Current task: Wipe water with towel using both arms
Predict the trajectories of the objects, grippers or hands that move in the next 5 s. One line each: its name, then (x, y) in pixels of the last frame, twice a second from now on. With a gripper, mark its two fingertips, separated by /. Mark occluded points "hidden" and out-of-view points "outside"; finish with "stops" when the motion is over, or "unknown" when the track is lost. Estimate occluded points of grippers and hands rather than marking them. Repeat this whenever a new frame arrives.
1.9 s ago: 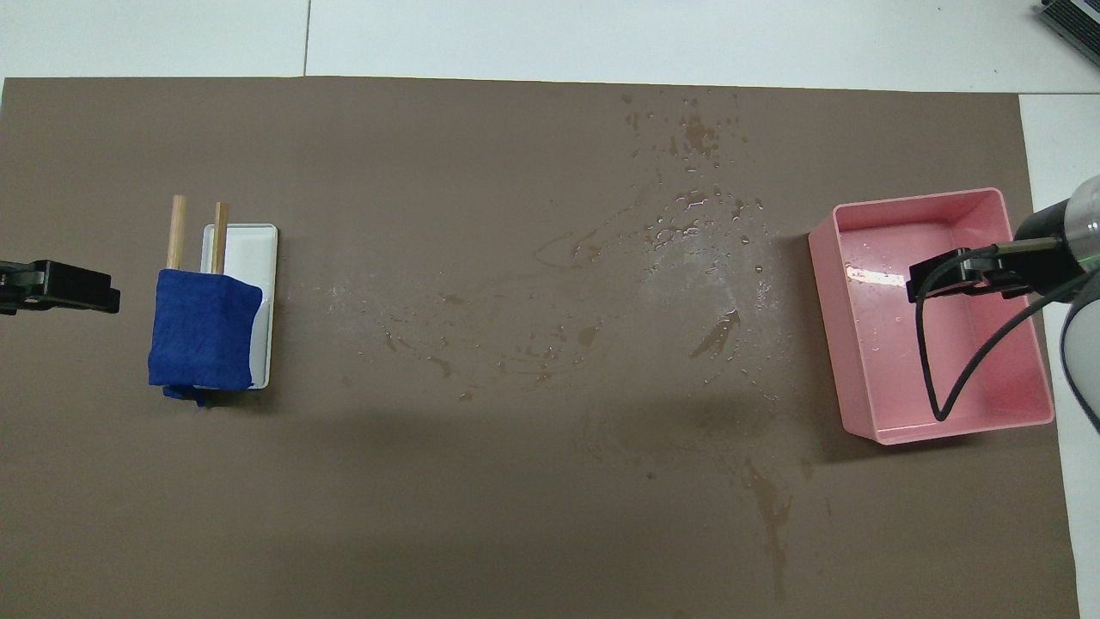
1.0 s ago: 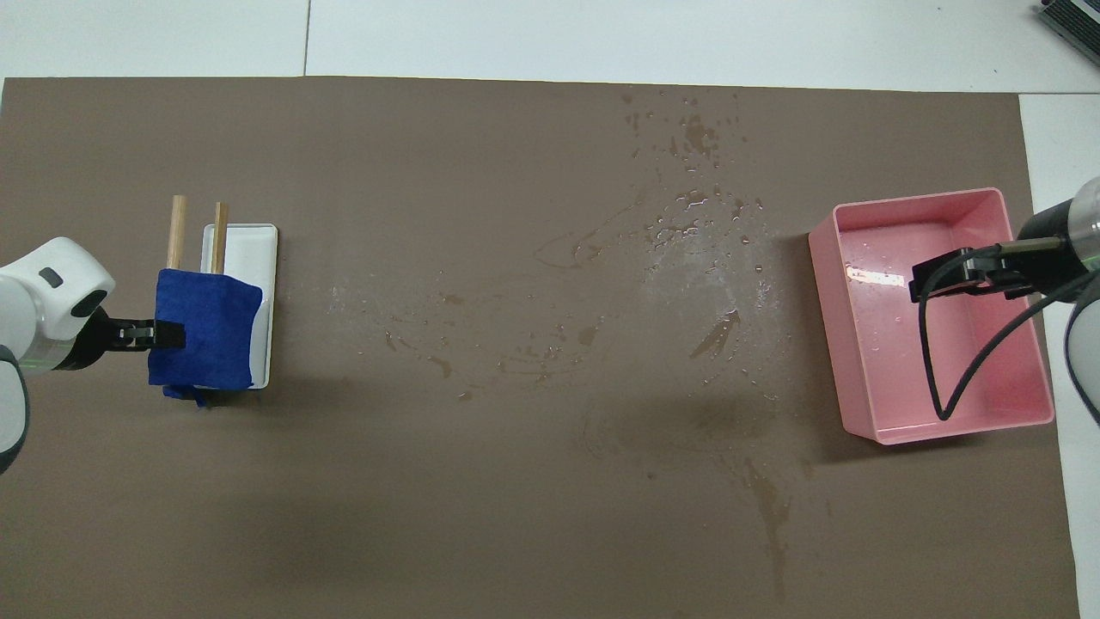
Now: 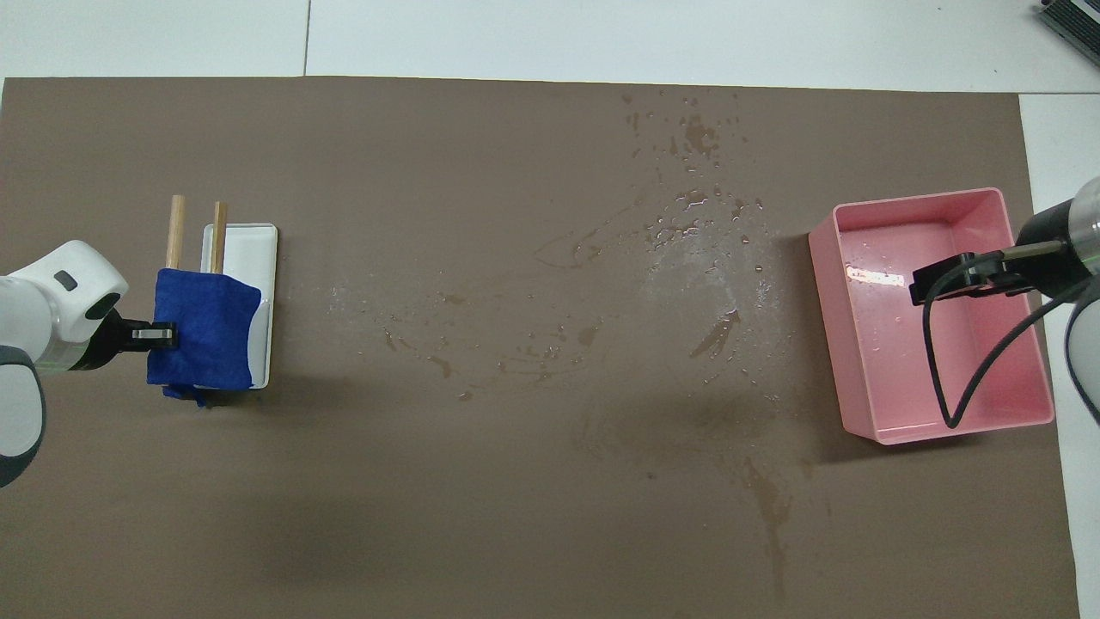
blue towel: (203, 334) (203, 334) (202, 332) (213, 323) (251, 295) (309, 283) (437, 305) (596, 303) (629, 316) (632, 335) (634, 332)
robot's left gripper: (170, 337)/(154, 338) (173, 336)/(150, 338) (171, 333)/(145, 334) (159, 326)/(153, 326) (179, 285)/(174, 287) (325, 260)/(321, 264) (509, 268)/(507, 274) (585, 260)/(585, 267) (616, 277)/(616, 284) (640, 299)/(640, 306) (639, 299)/(639, 306)
robot's right gripper: (1004, 286)/(917, 295) (1000, 286)/(912, 296) (997, 286)/(910, 296) (997, 286)/(910, 296) (995, 286)/(908, 296) (924, 316)/(847, 294) (820, 332)/(771, 266) (716, 331)/(703, 241) (665, 345)/(656, 255) (631, 353)/(621, 277) (621, 324)/(618, 308)

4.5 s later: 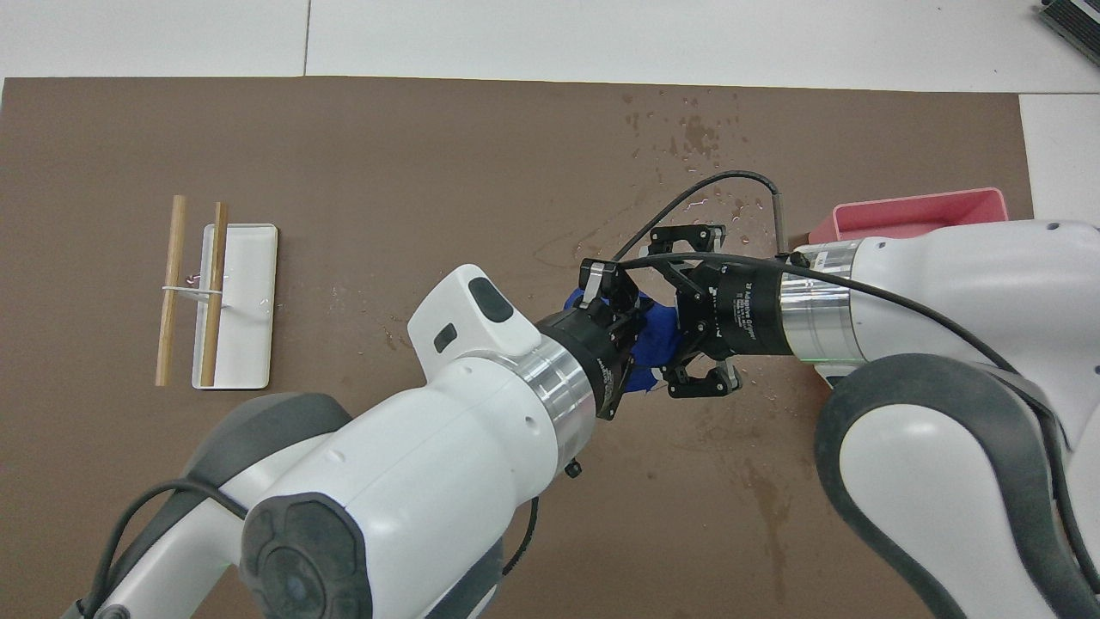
blue towel: (632, 335) (634, 332) (638, 339) (644, 368) (694, 389) (696, 382) (734, 332) (724, 274) (660, 265) (577, 314) (578, 350)
robot's left gripper: (640, 299)/(640, 306) (639, 299)/(639, 306) (636, 291)/(636, 308) (520, 209)/(500, 290) (365, 192)/(315, 255) (256, 257)/(170, 272) (197, 296)/(103, 286) (197, 296)/(104, 284) (152, 302)/(56, 292) (135, 287)/(41, 281) (148, 294)/(56, 287)
robot's right gripper: (631, 352)/(621, 278) (621, 324)/(618, 308) (620, 328)/(617, 313) (650, 382)/(641, 371) (691, 407)/(681, 401) (698, 399)/(689, 395) (737, 343)/(727, 342) (738, 273)/(729, 273) (634, 275)/(625, 272) (551, 325)/(542, 320) (586, 387)/(576, 384)

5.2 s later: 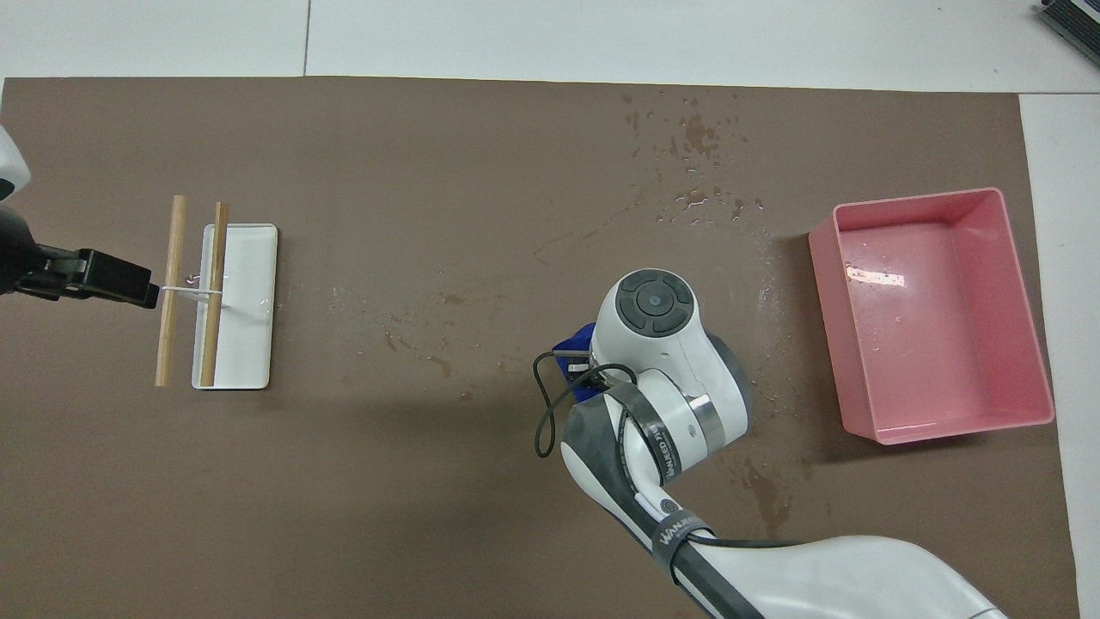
blue towel: (593, 361) (697, 303) (675, 326) (646, 369) (657, 396) (696, 375) (727, 324) (729, 270) (699, 239) (614, 263) (636, 291)
robot's right gripper: (615, 388)/(605, 387) (721, 328)/(711, 331) (706, 344)/(696, 345) (642, 391)/(632, 387) (658, 433)/(648, 429) (729, 398)/(718, 397) (741, 340)/(731, 341) (742, 279)/(732, 280) (709, 251)/(699, 250) (602, 287)/(593, 283) (626, 318)/(616, 316)

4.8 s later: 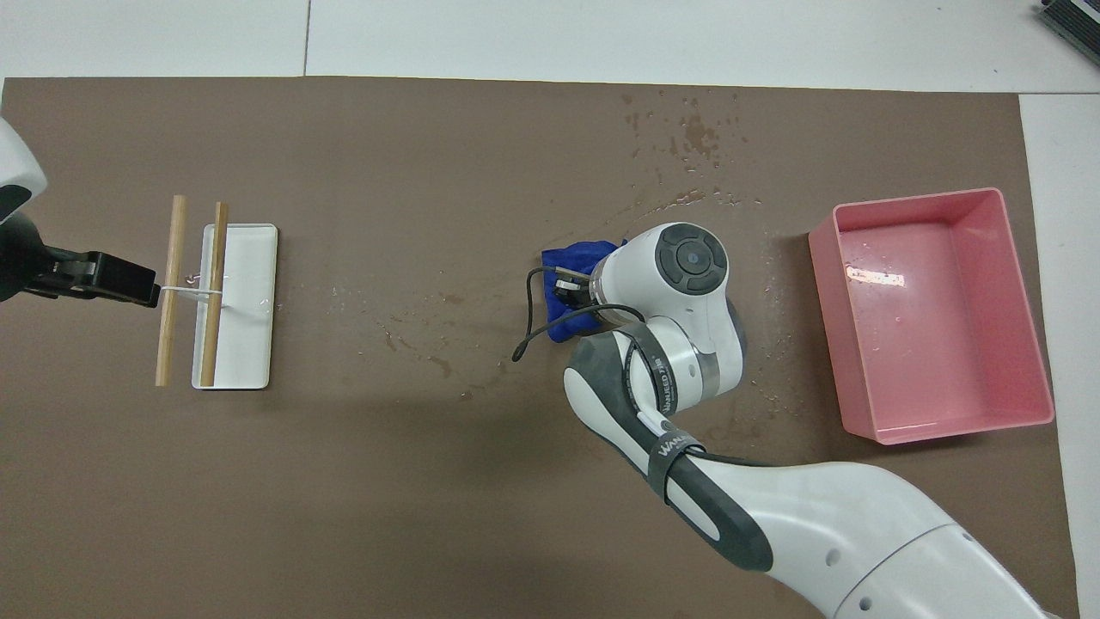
blue towel: (583, 289) (726, 295) (866, 285) (946, 286) (956, 318) (909, 343) stops
robot's right gripper: (588, 311)/(578, 307) (739, 297)/(727, 297) (875, 296)/(862, 300) (979, 311)/(966, 315) (983, 331)/(970, 338) (1012, 313)/(957, 341) (1054, 308)/(965, 330) (982, 321)/(885, 325) (983, 318)/(886, 320) (1011, 307)/(915, 302) (1065, 294)/(969, 291)

